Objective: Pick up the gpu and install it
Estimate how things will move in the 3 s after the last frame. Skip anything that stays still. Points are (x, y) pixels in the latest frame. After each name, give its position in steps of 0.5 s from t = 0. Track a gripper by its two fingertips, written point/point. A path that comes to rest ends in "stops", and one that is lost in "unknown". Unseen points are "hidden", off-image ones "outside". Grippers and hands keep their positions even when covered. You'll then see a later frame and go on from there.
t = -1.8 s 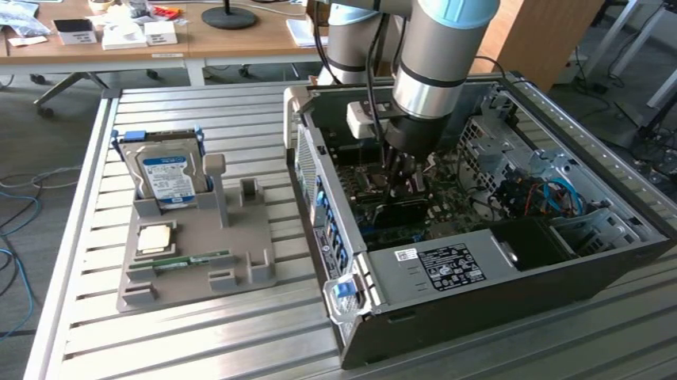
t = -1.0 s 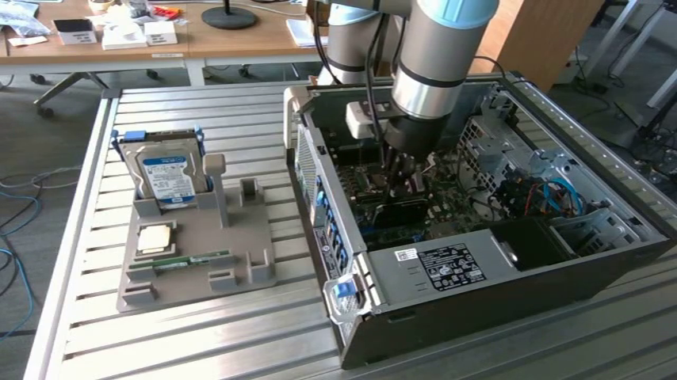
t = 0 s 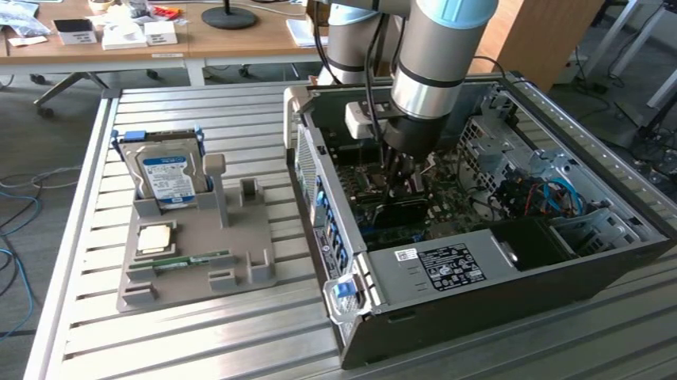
gripper: (389, 201)/(389, 201) (389, 201)/(389, 201) (389, 200)/(390, 200) (390, 197)/(391, 198) (392, 193)/(392, 194) (394, 187)/(394, 188) (397, 180)/(397, 180)

